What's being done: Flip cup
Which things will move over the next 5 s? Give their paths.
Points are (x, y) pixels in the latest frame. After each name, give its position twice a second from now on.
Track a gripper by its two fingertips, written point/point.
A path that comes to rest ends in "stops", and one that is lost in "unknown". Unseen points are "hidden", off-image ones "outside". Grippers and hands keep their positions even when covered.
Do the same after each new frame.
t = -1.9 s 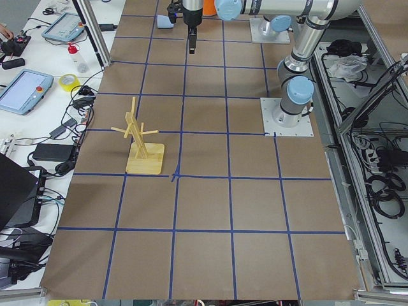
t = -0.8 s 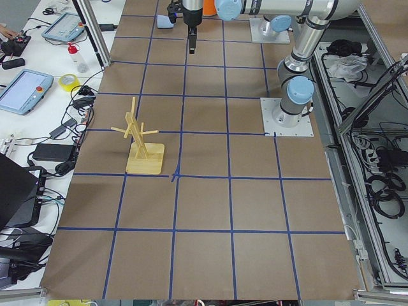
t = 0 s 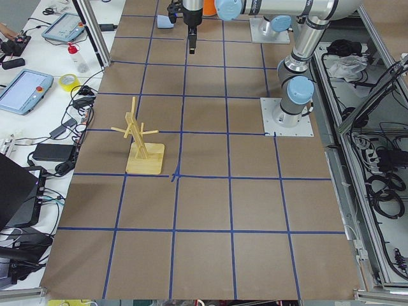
light blue cup: (165, 22) (165, 22) (165, 22) (165, 22) (165, 22) (162, 24) (159, 25) (156, 28) (158, 45) (166, 62) (173, 74)
robot's right gripper: outside outside outside (163, 16)/(164, 7) (164, 23)/(165, 15) (165, 28)/(166, 20) (162, 28)/(163, 21) (156, 33)/(155, 25) (162, 50)/(155, 41) (173, 68)/(162, 62) (180, 79)/(168, 75)

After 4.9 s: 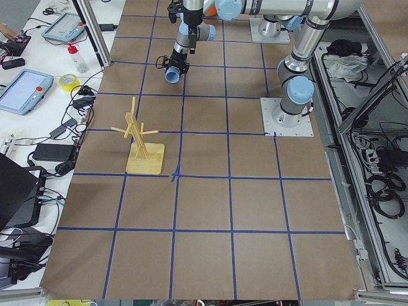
light blue cup: (173, 74) (174, 76) (176, 77) (177, 78) (177, 78) (177, 78) (176, 77) (175, 75) (174, 73) (172, 70) (162, 67)
robot's left gripper: (192, 54)/(192, 42) (192, 54)/(192, 42) (193, 55)/(192, 42) (193, 55)/(193, 42) (193, 55)/(193, 42) (189, 61)/(188, 47) (178, 80)/(177, 64) (171, 83)/(170, 67) (174, 82)/(172, 67) (172, 65)/(172, 61) (166, 57)/(166, 56)
robot's right gripper: (178, 77)/(166, 73) (182, 82)/(170, 79) (184, 83)/(172, 80) (184, 80)/(170, 77) (180, 64)/(165, 60) (173, 34)/(162, 25) (175, 13)/(172, 3) (187, 1)/outside stops

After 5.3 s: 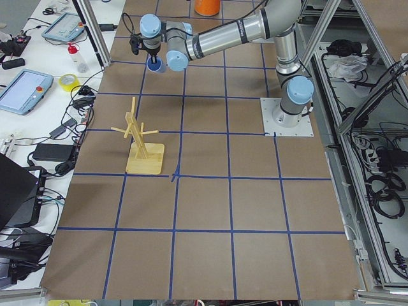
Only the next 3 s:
light blue cup: (156, 64) (153, 79) (150, 93) (149, 102) stops
robot's left gripper: (156, 58)/(155, 57) (145, 79)/(145, 78) (148, 90)/(148, 89) (149, 92)/(150, 91) (150, 88)/(154, 78) (165, 61)/(170, 48) (194, 56)/(197, 44)

